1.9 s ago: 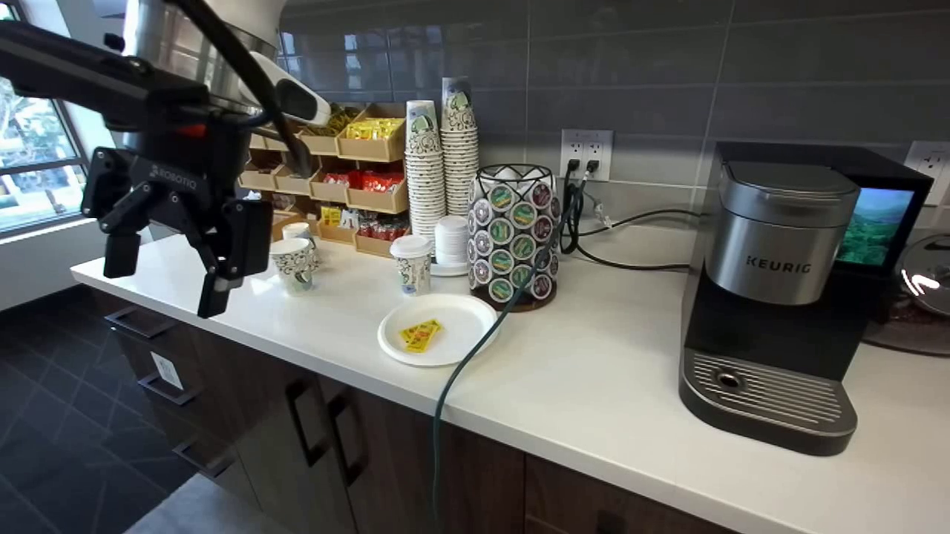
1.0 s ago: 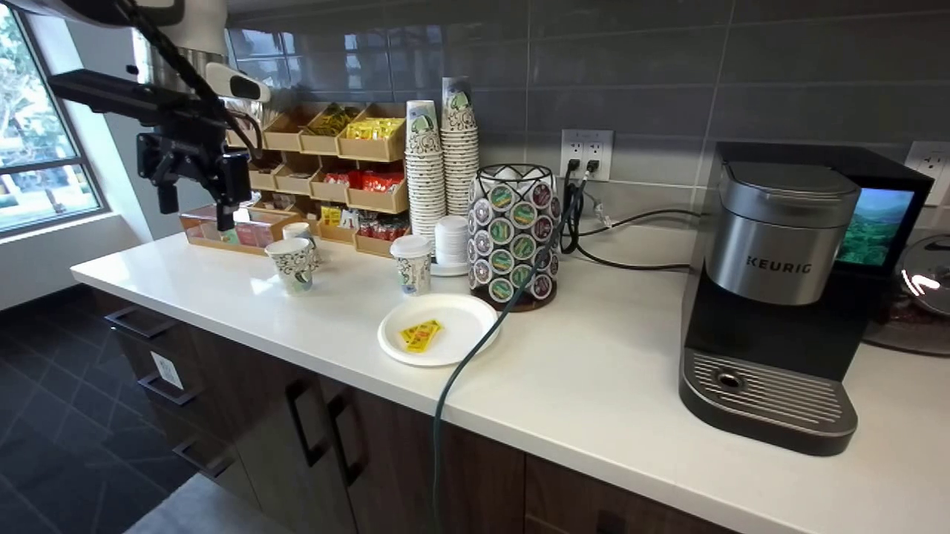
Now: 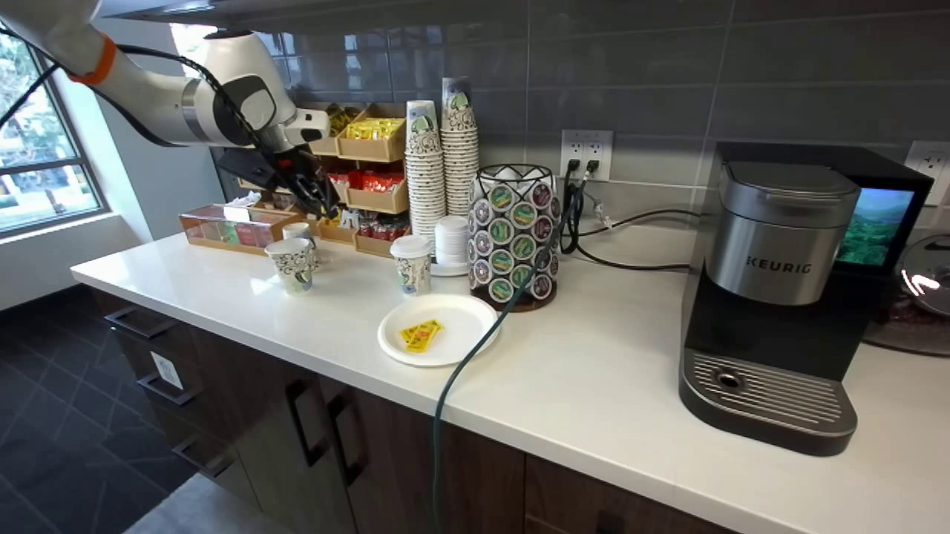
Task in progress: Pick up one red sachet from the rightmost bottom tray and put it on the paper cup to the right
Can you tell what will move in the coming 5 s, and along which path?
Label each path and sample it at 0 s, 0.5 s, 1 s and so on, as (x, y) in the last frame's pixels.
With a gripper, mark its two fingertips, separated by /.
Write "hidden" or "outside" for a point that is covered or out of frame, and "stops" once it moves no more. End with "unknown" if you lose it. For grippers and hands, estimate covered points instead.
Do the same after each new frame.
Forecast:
gripper: (333, 217)/(305, 205) (352, 222)/(325, 211) (353, 220)/(326, 210) (365, 234)/(337, 227) (380, 227)/(351, 225) (391, 232)/(361, 231) (393, 233)/(362, 231) (394, 233)/(369, 232) stops

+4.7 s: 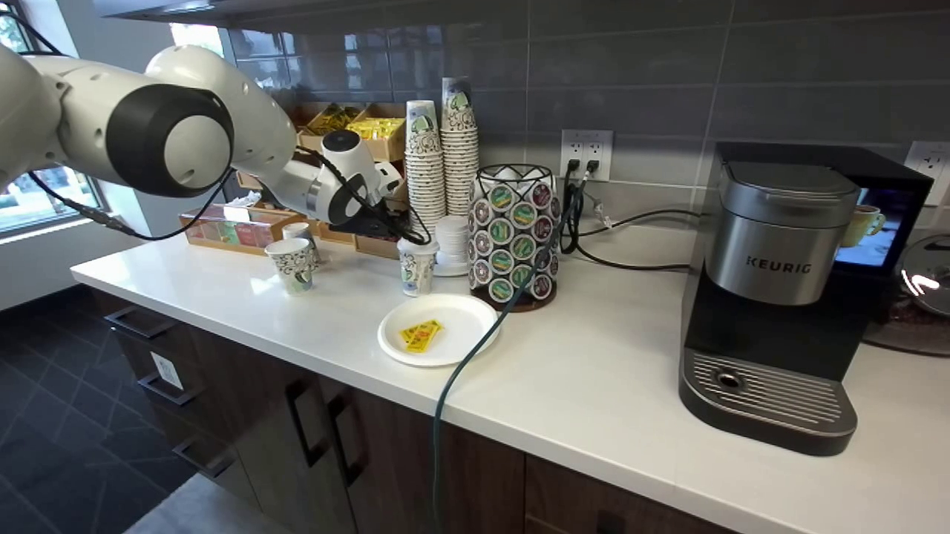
red sachet: hidden hidden hidden hidden (394, 232) (391, 233) (380, 245) (363, 258) (360, 252) (370, 239) (381, 224)
gripper: (392, 234)/(373, 232) (388, 234)/(372, 233) (381, 231)/(381, 231) (379, 226)/(379, 226) (375, 223)/(375, 223) (370, 217)/(370, 217) (374, 229)/(373, 228) (364, 243)/(364, 243) (364, 235)/(364, 234) (375, 230)/(375, 230) (386, 216)/(386, 216)

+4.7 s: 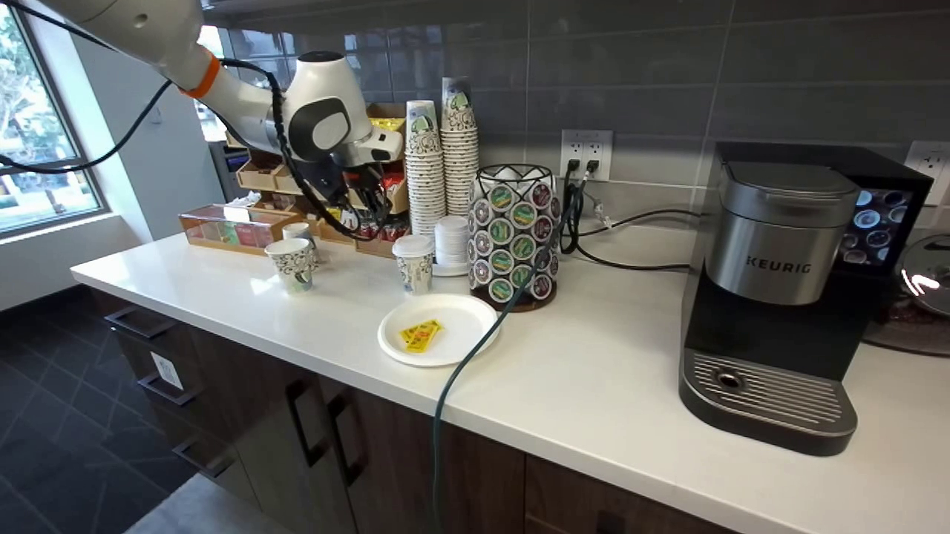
red sachet: (374, 234) (384, 219) (408, 210) (413, 209) (413, 210) (413, 216) (414, 221) (414, 227) (416, 233) stops
gripper: (383, 226)/(383, 226) (390, 211)/(390, 211) (415, 200)/(415, 200) (421, 201)/(421, 200) (420, 201)/(420, 200) (418, 212)/(418, 212) (416, 220)/(416, 219) (418, 220)/(419, 220) (420, 225)/(420, 225) (418, 229)/(426, 215) (404, 225)/(408, 202)

